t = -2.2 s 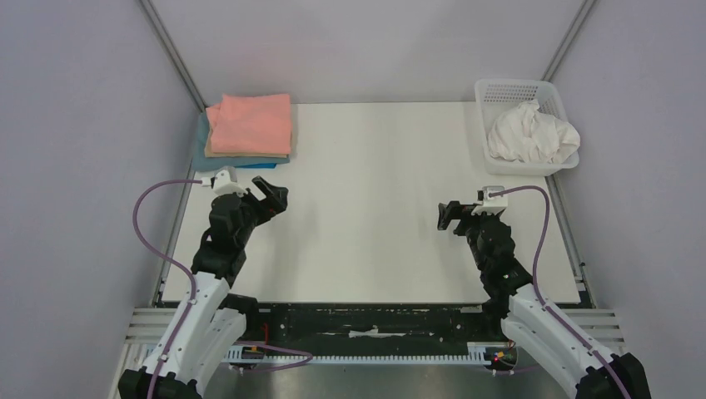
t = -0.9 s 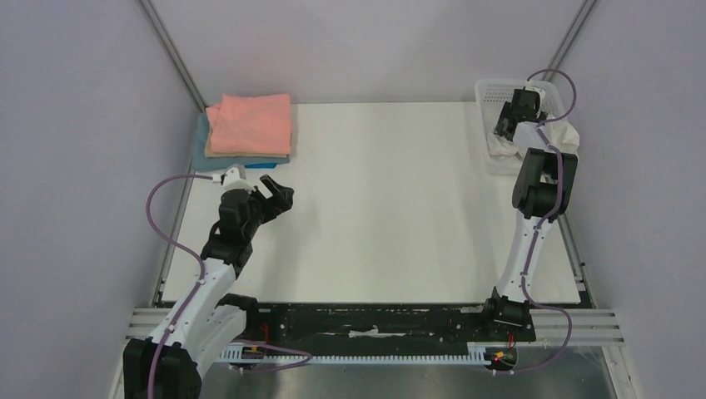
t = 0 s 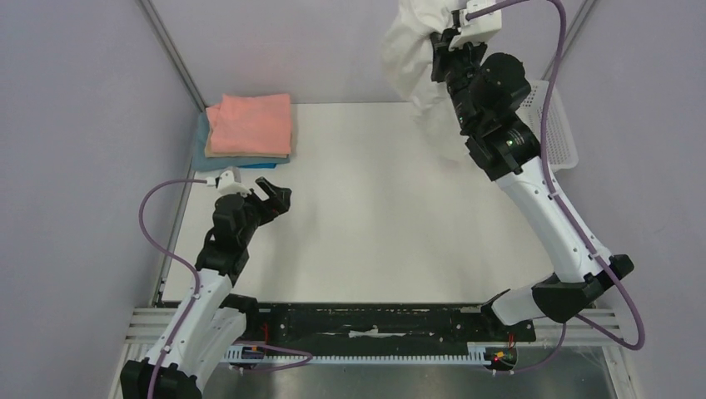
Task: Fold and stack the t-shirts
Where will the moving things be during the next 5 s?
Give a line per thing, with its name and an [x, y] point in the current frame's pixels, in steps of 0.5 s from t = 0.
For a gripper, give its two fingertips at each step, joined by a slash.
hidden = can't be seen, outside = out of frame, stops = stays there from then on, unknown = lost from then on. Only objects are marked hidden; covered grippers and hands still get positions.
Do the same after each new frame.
white t-shirt: [428, 68] [344, 124] [381, 198] [386, 192] [386, 192] [386, 192] [388, 190] [389, 189] [373, 201] [371, 199] [361, 200]
robot's left gripper: [265, 201]/[288, 190] [263, 202]/[287, 191] [277, 210]/[300, 199] [329, 246]/[352, 246] [345, 245]/[367, 244] [355, 237]/[361, 237] [347, 231]/[347, 231] [285, 215]/[285, 215] [276, 220]/[276, 220] [274, 218]/[274, 218] [210, 155]/[210, 155]
robot's right gripper: [438, 31]/[440, 31] [380, 45]/[381, 44] [446, 163]/[478, 170] [453, 198]/[486, 204] [457, 199]/[489, 207] [461, 202]/[492, 212] [458, 205]/[490, 214] [465, 216]/[497, 227] [461, 226]/[484, 231] [459, 225]/[460, 225] [503, 151]/[504, 151]

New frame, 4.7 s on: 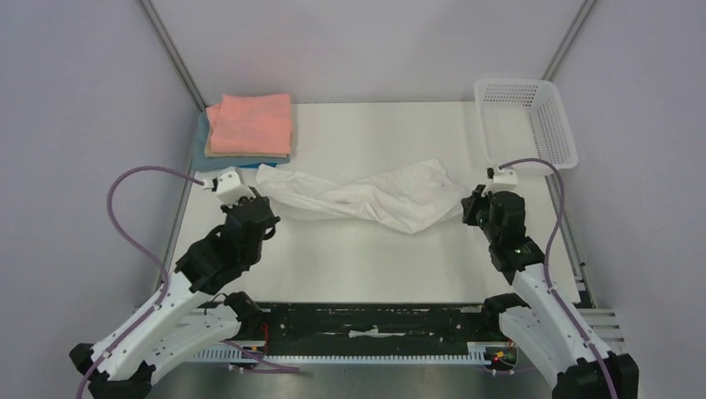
white t-shirt: [370, 197] [356, 202] [357, 230] [362, 240] stops
robot's left gripper: [265, 197]/[265, 197] [172, 144]/[172, 144] [231, 132]/[231, 132] [266, 171]/[266, 171] [276, 184]/[276, 184] stops
robot's right gripper: [464, 200]/[464, 200] [533, 133]/[534, 133] [492, 143]/[492, 143] [439, 166]/[451, 167] [432, 207]/[461, 206] [426, 227]/[453, 226] [417, 228]/[441, 227] [420, 222]/[447, 218] [408, 239]/[428, 217] [414, 223]/[435, 203] [401, 218]/[421, 197]

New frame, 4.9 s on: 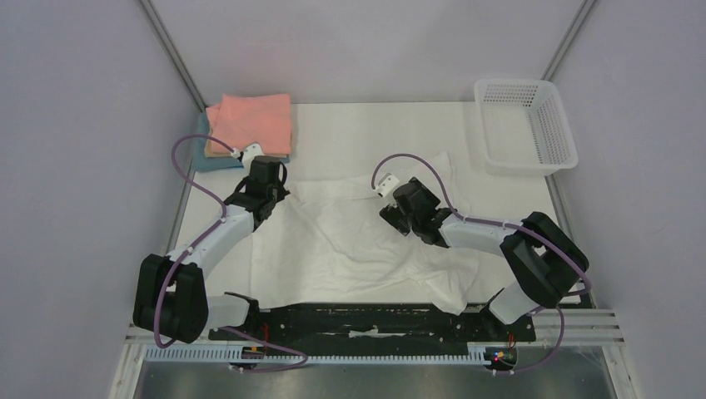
white t-shirt: [365, 238] [365, 238] [366, 238] [367, 238] [368, 237] [363, 235] [359, 195] [345, 223] [336, 250] [341, 232] [337, 223]
robot's left gripper: [276, 188]/[276, 188] [276, 188]/[276, 188] [275, 188]/[275, 188] [275, 188]/[275, 188] [273, 187]/[273, 187] [263, 164]/[263, 164] [204, 133]/[204, 133] [136, 154]/[136, 154] [256, 126]/[256, 126] [271, 156]/[271, 156] [269, 145]/[269, 145]
robot's right gripper: [403, 217]/[423, 196] [398, 221]/[415, 202] [408, 208]/[423, 196] [411, 206]/[415, 203] [421, 195]/[422, 195] [444, 162]/[444, 162] [491, 129]/[491, 128] [585, 135]/[587, 134] [429, 109]/[430, 109] [409, 128]/[410, 128] [401, 109]/[402, 109]

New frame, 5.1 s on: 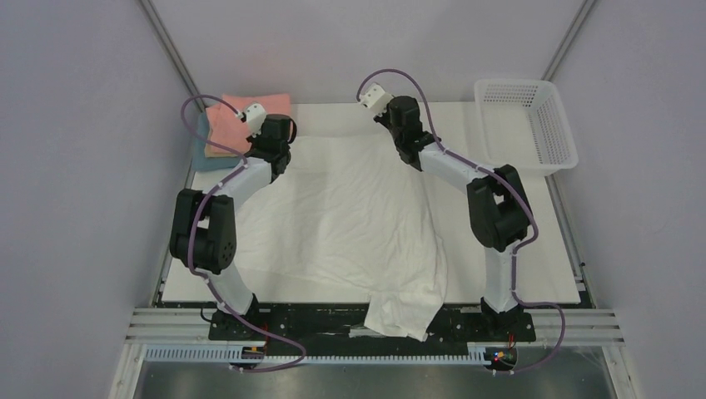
white t-shirt: [336, 222] [337, 221] [339, 218] [339, 218] [344, 218] [355, 222] [359, 224] [359, 224] [359, 222] [359, 218] [361, 216]
robot's left gripper: [268, 145]/[268, 145] [264, 144]/[284, 131] [296, 166]/[317, 157] [304, 198]/[324, 189] [299, 200]/[320, 190] [299, 202]/[320, 193] [299, 204]/[320, 195] [298, 203]/[320, 194] [296, 203]/[318, 193] stops
robot's right gripper: [400, 108]/[401, 108] [375, 128]/[396, 107] [421, 158]/[451, 154] [427, 208]/[443, 207] [429, 213]/[430, 213] [455, 223]/[468, 222] [429, 154]/[459, 156] [422, 135]/[441, 137] [431, 140]/[432, 140] [455, 115]/[456, 115] [434, 118]/[461, 112]

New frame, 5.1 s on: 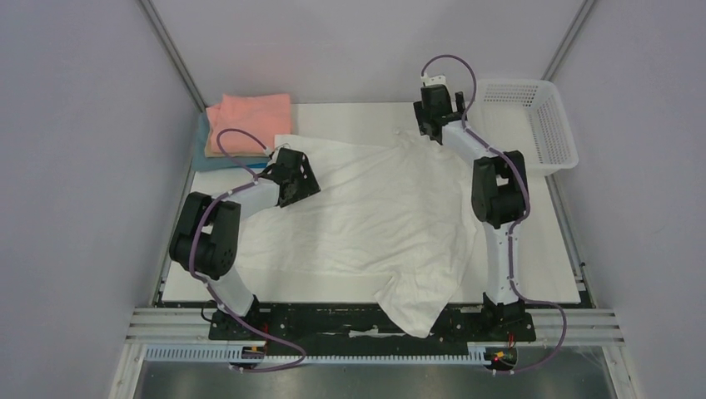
white t-shirt: [362, 216] [362, 216] [362, 216] [365, 211] [365, 209] [365, 209] [366, 209] [371, 200] [375, 194] stops
robot's left gripper: [293, 199]/[315, 189] [298, 191]/[320, 181] [306, 196]/[327, 186] [300, 201]/[322, 192] [297, 201]/[319, 193] [298, 199]/[321, 191] [302, 194]/[324, 186] [306, 183]/[327, 174] [268, 201]/[292, 187] [245, 255]/[262, 238] [252, 250]/[259, 241]
robot's right gripper: [434, 125]/[462, 119] [418, 161]/[447, 159] [397, 144]/[422, 143] [398, 130]/[423, 130] [404, 96]/[429, 98] [418, 111]/[447, 112] [421, 164]/[448, 166] [426, 144]/[453, 147] [431, 137]/[461, 139] [424, 146]/[451, 148] [426, 152]/[454, 156]

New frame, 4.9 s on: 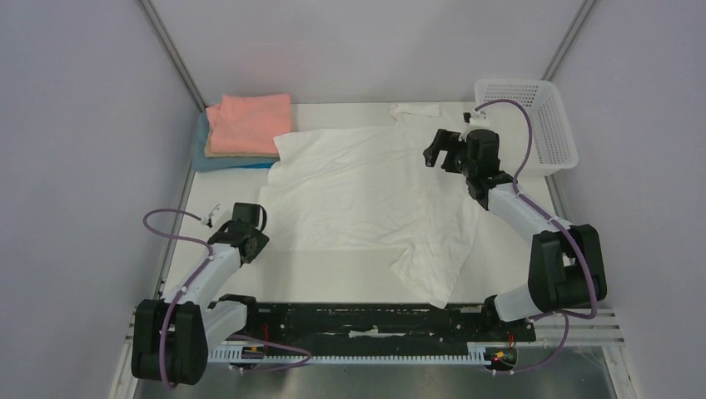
white t-shirt: [375, 194] [375, 194] [375, 194] [375, 194] [375, 194] [375, 194] [376, 197] [375, 191] [375, 185] [376, 178] [376, 174]
robot's left gripper: [252, 251]/[259, 242] [257, 238]/[257, 238] [259, 230]/[259, 230] [262, 234]/[262, 234] [262, 234]/[262, 234] [263, 235]/[263, 235] [263, 247]/[263, 247] [270, 238]/[270, 238] [265, 219]/[265, 219] [262, 204]/[262, 204] [261, 195]/[261, 195]
robot's right gripper: [426, 152]/[454, 155] [430, 155]/[459, 158] [415, 198]/[445, 191] [407, 274]/[428, 253] [419, 300]/[432, 286] [427, 290]/[429, 289] [442, 295]/[442, 295] [435, 249]/[435, 249] [443, 208]/[443, 208] [445, 188]/[445, 188] [440, 173]/[441, 173]

